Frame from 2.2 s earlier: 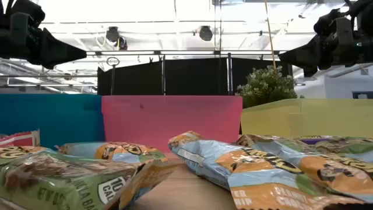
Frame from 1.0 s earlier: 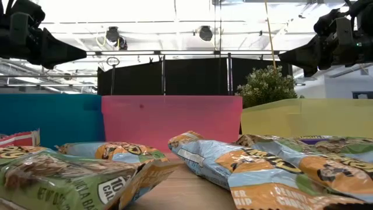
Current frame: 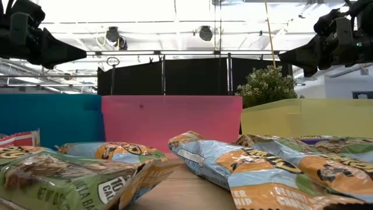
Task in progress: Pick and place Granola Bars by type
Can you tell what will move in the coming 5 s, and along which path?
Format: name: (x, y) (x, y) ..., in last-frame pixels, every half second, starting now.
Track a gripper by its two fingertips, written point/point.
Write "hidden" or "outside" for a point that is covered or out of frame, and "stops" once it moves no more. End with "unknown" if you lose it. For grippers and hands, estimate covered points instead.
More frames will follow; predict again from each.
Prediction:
robot's left gripper: (87, 54)/(87, 53) (87, 54)/(87, 53) (87, 54)/(87, 53) (87, 54)/(87, 53) (87, 54)/(87, 53) (87, 54)/(87, 53) (87, 54)/(87, 53) (87, 54)/(87, 53) (87, 54)/(87, 53) (85, 47)/(83, 45) (67, 57)/(63, 55)

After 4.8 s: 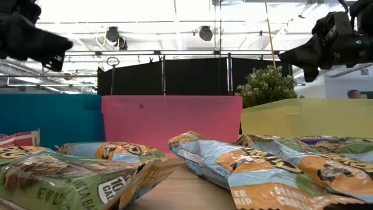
orange and blue granola bar: (315, 164) (315, 164) (315, 164) (315, 164) (315, 164) (315, 164) (315, 164) (315, 164) (315, 164) (295, 167) (264, 130)
orange and blue granola bar: (245, 172) (245, 172) (245, 172) (245, 172) (245, 172) (245, 172) (245, 172) (245, 172) (245, 172) (210, 173) (183, 172)
green and orange granola bar: (70, 180) (70, 180) (70, 180) (70, 180) (70, 180) (70, 180) (70, 180) (70, 180) (70, 180) (63, 181) (54, 181)
robot's left gripper: (71, 44)/(66, 41) (78, 55)/(76, 54) (84, 34)/(83, 34) (85, 36)/(82, 34) (88, 37)/(85, 35) (87, 37)/(84, 34) (85, 39)/(82, 37) (86, 40)/(82, 37) (88, 44)/(85, 41) (90, 44)/(87, 41) (86, 44)/(83, 41)
robot's right gripper: (280, 60)/(280, 60) (279, 53)/(279, 53) (285, 18)/(285, 18) outside (210, 8)/(210, 8) (191, 25)/(191, 25) (233, 58)/(232, 58) (251, 12)/outside (311, 128)/(262, 108) (292, 163)/(247, 143) (290, 180)/(266, 173)

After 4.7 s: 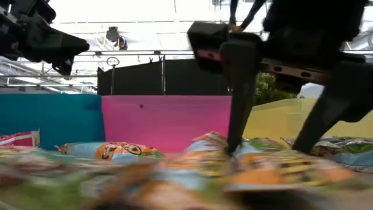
orange and blue granola bar: (283, 169) (252, 104) (221, 39) (200, 23) (192, 80) (189, 102) (190, 94) hidden hidden hidden hidden
orange and blue granola bar: (186, 174) (181, 171) (175, 168) (172, 166) stops
green and orange granola bar: (58, 182) (50, 180) (43, 179) (38, 178) stops
pink plastic bin: (172, 124) (172, 124) (172, 124) (175, 124) (182, 124) (185, 124) (185, 124) (185, 124) (188, 123) stops
robot's left gripper: (88, 44)/(85, 41) (87, 43)/(84, 41) (91, 47)/(89, 45) (92, 46)/(89, 45) (95, 49)/(93, 48) (95, 49)/(93, 48) (95, 48)/(93, 47) (95, 36)/(94, 35) (95, 37)/(94, 36) (96, 41)/(94, 40) (97, 45)/(95, 45)
robot's right gripper: (287, 177)/(245, 159) (296, 180)/(282, 176) outside (187, 27)/(189, 30) (167, 90)/(168, 92) (157, 102)/(159, 104) (169, 95)/(171, 97) (208, 90)/(210, 90) (212, 107)/(215, 109) (192, 80)/(203, 87) outside/(219, 3)

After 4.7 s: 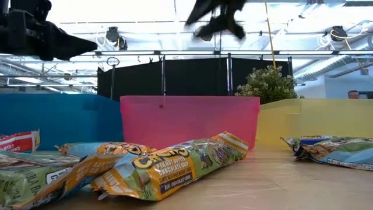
orange and blue granola bar: (172, 166) (172, 166) (172, 166) (172, 166) (172, 166) (172, 166) (172, 166) (174, 166) (178, 167) stops
green and orange granola bar: (38, 178) (38, 178) (38, 178) (38, 178) (38, 178) (38, 178) (38, 178) (51, 167) (67, 79) (112, 4) (177, 65)
robot's left gripper: (97, 44)/(96, 44) (96, 39)/(95, 39) (99, 42)/(98, 42) (122, 37)/(120, 36) (111, 39)/(103, 34) (14, 126)/outside (14, 196)/outside (14, 204)/outside outside (131, 1)/outside (174, 67)/(173, 68)
robot's right gripper: (191, 28)/(197, 38) outside (266, 23)/(266, 23) (278, 13)/(278, 13) (278, 13)/(278, 13) (278, 14)/(278, 14) (274, 17)/(274, 17) (272, 20)/(272, 20) (272, 23)/(272, 23) (272, 23)/(272, 23) (272, 27)/(272, 27)

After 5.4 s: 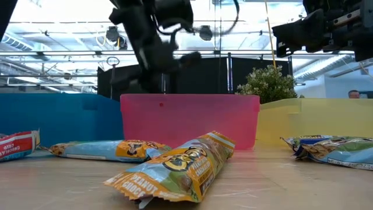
orange and blue granola bar: (110, 152) (110, 152) (110, 152) (110, 152) (110, 152) (110, 152) (109, 152) (116, 111) (148, 41) (174, 36) (181, 85)
red chocolate chip granola bar: (9, 146) (9, 146) (9, 146) (9, 146) (9, 146) (9, 146) (8, 146) (3, 147) stops
robot's left gripper: (176, 110)/(169, 112) (195, 72)/(189, 76) (152, 16)/(149, 15) (130, 61)/(123, 60) (128, 88)/(93, 86) (118, 127)/(78, 134) (115, 149)/(78, 158) (102, 149)/(77, 152) (151, 23)/(141, 12) (172, 48)/(167, 49) (180, 96)/(173, 99)
robot's right gripper: (273, 30)/(273, 30) (273, 32)/(273, 32) (273, 21)/(273, 21) (272, 21)/(272, 21) (273, 22)/(273, 22) (273, 27)/(273, 27) (273, 31)/(273, 31) (273, 36)/(273, 36) (274, 37)/(274, 37) (273, 41)/(273, 41) (266, 41)/(266, 41)

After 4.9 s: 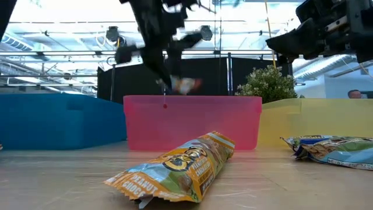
orange and blue granola bar: (180, 167) (180, 167) (180, 167) (180, 167) (180, 167) (180, 167) (180, 167) (180, 167) (180, 167) (180, 167) (170, 169)
robot's left gripper: (180, 85)/(173, 88) (184, 107)/(177, 110) (183, 109)/(174, 112) (190, 81)/(174, 89) (134, 53)/(133, 53) (111, 33)/(111, 32) (111, 42)/(111, 42) (111, 48)/(110, 47) (111, 54)/(109, 52) (107, 72)/(106, 70) (99, 80)/(97, 79)
robot's right gripper: (267, 42)/(267, 42) (266, 41)/(266, 41) (266, 41)/(266, 41) (266, 40)/(266, 40) (263, 31)/(263, 31) (266, 27)/(266, 27) (247, 18)/(247, 18) (181, 1)/(181, 1) (178, 40)/(178, 40) (177, 63)/(163, 62) (209, 30)/(163, 33)

